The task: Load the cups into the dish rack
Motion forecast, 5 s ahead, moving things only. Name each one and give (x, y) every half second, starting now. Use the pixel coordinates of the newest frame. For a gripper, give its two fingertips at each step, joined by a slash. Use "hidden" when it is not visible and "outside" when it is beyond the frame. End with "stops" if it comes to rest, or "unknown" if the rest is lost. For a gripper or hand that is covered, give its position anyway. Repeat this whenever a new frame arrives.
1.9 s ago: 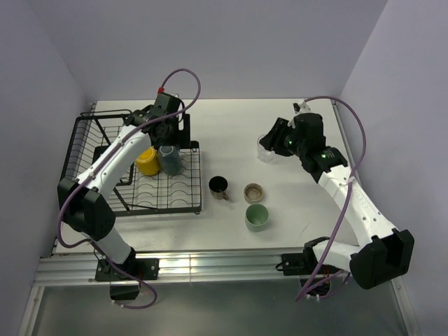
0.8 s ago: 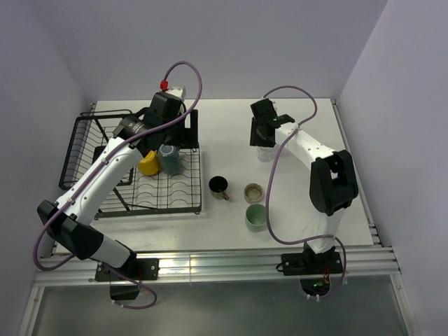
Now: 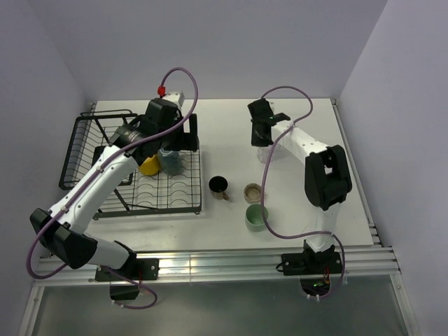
clear glass tumbler: (267, 150) (249, 146) (234, 142) (231, 138) (231, 138) (231, 139) (230, 141) (219, 133) (200, 129) (191, 142) (188, 148)
robot's left gripper: (172, 141)/(198, 142) (195, 136)/(216, 137) (208, 129)/(225, 132) (219, 136)/(230, 143) (222, 139)/(230, 146) (223, 137)/(229, 142) (221, 140)/(229, 144) (211, 136)/(220, 138) (185, 124)/(202, 124) (178, 142)/(196, 142) (176, 149)/(195, 150)
robot's right gripper: (259, 145)/(259, 145) (251, 126)/(251, 126) (238, 134)/(238, 134) (238, 133)/(238, 133) (239, 134)/(239, 134) (239, 134)/(239, 134) (240, 135)/(239, 136) (243, 134)/(245, 136) (256, 134)/(263, 138) (256, 137)/(263, 141) (256, 138)/(263, 142)

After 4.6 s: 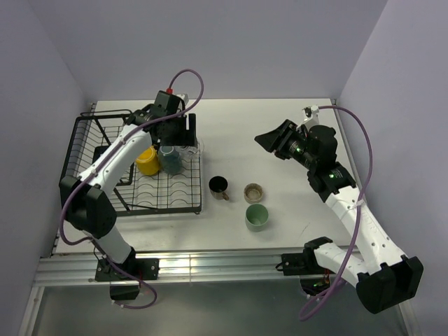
clear glass tumbler: (189, 146) (188, 148) (186, 151) (186, 153) stops
robot's left gripper: (178, 144)/(196, 144) (176, 149)/(195, 149) (174, 150)/(193, 151) (173, 151)/(192, 152) (176, 153)/(194, 154) (176, 154)/(194, 155) (176, 153)/(195, 154) (177, 151)/(197, 153) (179, 138)/(200, 140) (176, 121)/(200, 122) (149, 127)/(175, 126)
robot's right gripper: (256, 137)/(263, 141) (256, 138)/(263, 142) (255, 139)/(262, 143) (255, 140)/(262, 144) (254, 140)/(261, 144) (254, 141)/(262, 144) (254, 141)/(262, 144) (254, 141)/(262, 144) (255, 141)/(263, 144) (241, 159)/(250, 160) (213, 180)/(224, 177)

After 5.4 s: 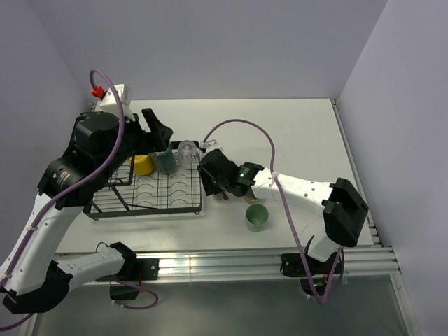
brown striped mug: (218, 188) (218, 188) (218, 188) (229, 169) (230, 156) (227, 147) (226, 143) (226, 142) (226, 141) (226, 141) (221, 140)
robot's left gripper: (145, 132)/(171, 130) (145, 134)/(170, 132) (145, 136)/(170, 133) (148, 135)/(173, 133) (185, 127)/(207, 127) (196, 129)/(210, 129) (209, 135)/(215, 138) (216, 139)/(222, 142) (219, 141)/(224, 143) (218, 141)/(224, 142) (212, 139)/(219, 140)
robot's right gripper: (205, 187)/(215, 183) (208, 190)/(216, 186) (209, 190)/(212, 189) (220, 173)/(220, 173) (229, 152)/(229, 152) (234, 139)/(234, 140) (234, 136)/(234, 136) (234, 135)/(233, 135) (233, 135)/(233, 135) (233, 135)/(233, 135) (237, 137)/(238, 138)

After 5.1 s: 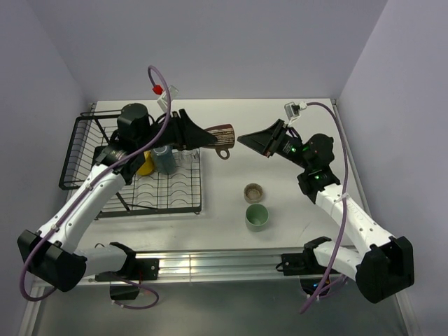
brown striped mug: (218, 139) (198, 124) (184, 154) (184, 168) (187, 175) stops
robot's left gripper: (209, 138)/(216, 138) (184, 124)/(197, 124) (170, 151)/(187, 153) (171, 165)/(188, 167) (179, 172)/(194, 175) (182, 172)/(197, 175) (183, 170)/(198, 173) (183, 169)/(198, 172) (179, 171)/(197, 175) (179, 167)/(198, 171) (179, 151)/(199, 154)
robot's right gripper: (239, 137)/(239, 137) (249, 140)/(253, 142) (252, 147)/(257, 149) (251, 149)/(256, 151) (252, 150)/(257, 152) (252, 150)/(257, 151) (252, 150)/(257, 151) (252, 151)/(258, 153) (252, 152)/(258, 154) (253, 151)/(259, 153) (244, 157)/(251, 158)

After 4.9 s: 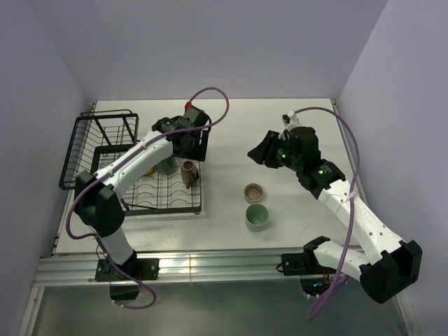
light green cup: (257, 218) (257, 218) (257, 218) (257, 218) (257, 215) (245, 167) (232, 145) (225, 139) (225, 137) (224, 136) (217, 132)
robot's left gripper: (179, 156)/(198, 159) (172, 133)/(195, 135) (172, 130)/(195, 132) (171, 131)/(195, 132) (170, 134)/(194, 136) (185, 130)/(205, 132) (205, 132)/(220, 135) (207, 131)/(220, 135) (212, 139)/(222, 143) (212, 139)/(220, 142) (205, 136)/(215, 139)
robot's right gripper: (248, 154)/(255, 155) (244, 191)/(252, 191) (246, 208)/(255, 207) (244, 215)/(254, 213) (247, 214)/(247, 214) (245, 155)/(245, 155) (232, 134)/(232, 134) (234, 132)/(234, 132) (233, 131)/(233, 131) (232, 131)/(232, 131) (235, 130)/(234, 132)

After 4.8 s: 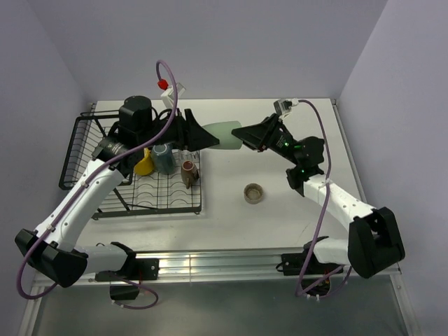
light green cup: (222, 136) (206, 125) (182, 147) (168, 163) (163, 175) (162, 182) stops
robot's left gripper: (208, 138)/(218, 140) (188, 128)/(202, 131) (161, 147)/(181, 149) (153, 165)/(173, 166) (147, 178)/(167, 178) (149, 182)/(169, 183) (149, 182)/(167, 183) (149, 181)/(167, 182) (149, 179)/(168, 180) stops
robot's right gripper: (233, 130)/(231, 131) (242, 133)/(244, 136) (246, 145)/(252, 148) (244, 150)/(250, 152) (242, 153)/(249, 155) (242, 155)/(248, 157) (242, 157)/(249, 159) stops

